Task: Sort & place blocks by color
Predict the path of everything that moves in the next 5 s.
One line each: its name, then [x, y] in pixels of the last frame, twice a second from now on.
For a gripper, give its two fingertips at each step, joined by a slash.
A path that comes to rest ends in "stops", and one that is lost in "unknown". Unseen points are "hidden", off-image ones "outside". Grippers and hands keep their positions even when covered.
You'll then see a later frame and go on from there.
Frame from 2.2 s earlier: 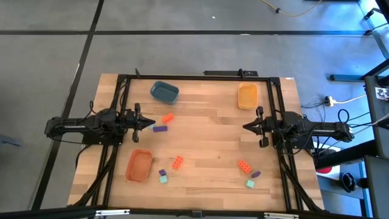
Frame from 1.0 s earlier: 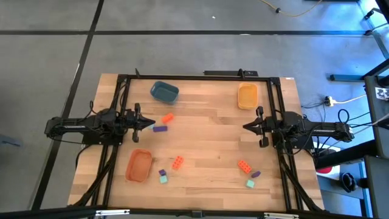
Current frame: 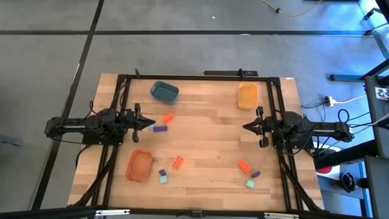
robot's right gripper: [243, 127]/[243, 126] [243, 127]/[243, 126] [243, 127]/[243, 126] [243, 127]/[243, 126] [243, 127]/[243, 126] [243, 127]/[243, 126] [243, 127]/[243, 126] [243, 127]/[243, 126] [243, 127]/[243, 126] [243, 127]/[243, 126] [259, 115]/[259, 114]

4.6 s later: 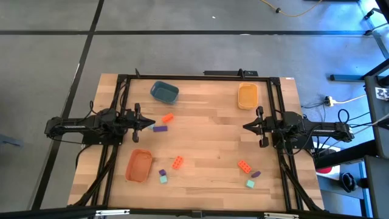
robot's left gripper: [156, 123]/[156, 123] [156, 123]/[156, 123] [156, 123]/[156, 123] [156, 123]/[156, 123] [156, 123]/[156, 123] [156, 123]/[156, 123] [156, 122]/[156, 122] [135, 99]/[135, 99] [153, 97]/[155, 102] [145, 111]/[147, 119] [147, 116]/[146, 124]
robot's right gripper: [243, 127]/[243, 126] [268, 110]/[267, 109] [252, 113]/[251, 111] [240, 120]/[239, 113] [239, 119]/[238, 113] [234, 112]/[233, 107] stops

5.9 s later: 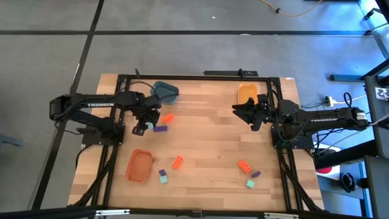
mint green block: [150, 124] [151, 124] [151, 124] [155, 118] [162, 105] [167, 97] hidden hidden hidden hidden [138, 161]
robot's left gripper: [151, 121]/[148, 128] [151, 121]/[149, 129] [150, 121]/[149, 127] [154, 112]/[154, 116] [162, 94]/[163, 98] [165, 98]/[166, 102] [146, 143]/[146, 149] [141, 159]/[140, 165] [139, 158]/[137, 163] [140, 156]/[137, 164] [147, 146]/[146, 156]

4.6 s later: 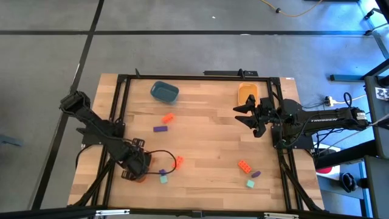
orange toy brick: [168, 118] [168, 118] [168, 118] [168, 118] [168, 118] [168, 118] [168, 118] [168, 118] [173, 112] [182, 109] [182, 107]
robot's left gripper: [140, 157]/[137, 165] [155, 136]/[154, 145] [173, 109]/[173, 117] [173, 108]/[174, 116] [170, 103]/[173, 110] [168, 114]/[173, 121] [165, 115]/[171, 122] [166, 116]/[169, 122] [174, 111]/[176, 113] [185, 111]/[185, 114] [185, 108]/[186, 111]

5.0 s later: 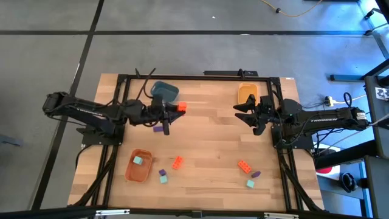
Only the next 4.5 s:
orange toy brick: [182, 107] [175, 88] hidden hidden [160, 92] stops
robot's left gripper: [185, 108]/[186, 111] [177, 89]/[179, 92] [161, 89]/[163, 91] [161, 92]/[164, 94] [159, 90]/[163, 92] [162, 83]/[168, 86] [175, 75]/[181, 80] [177, 108]/[178, 116] stops

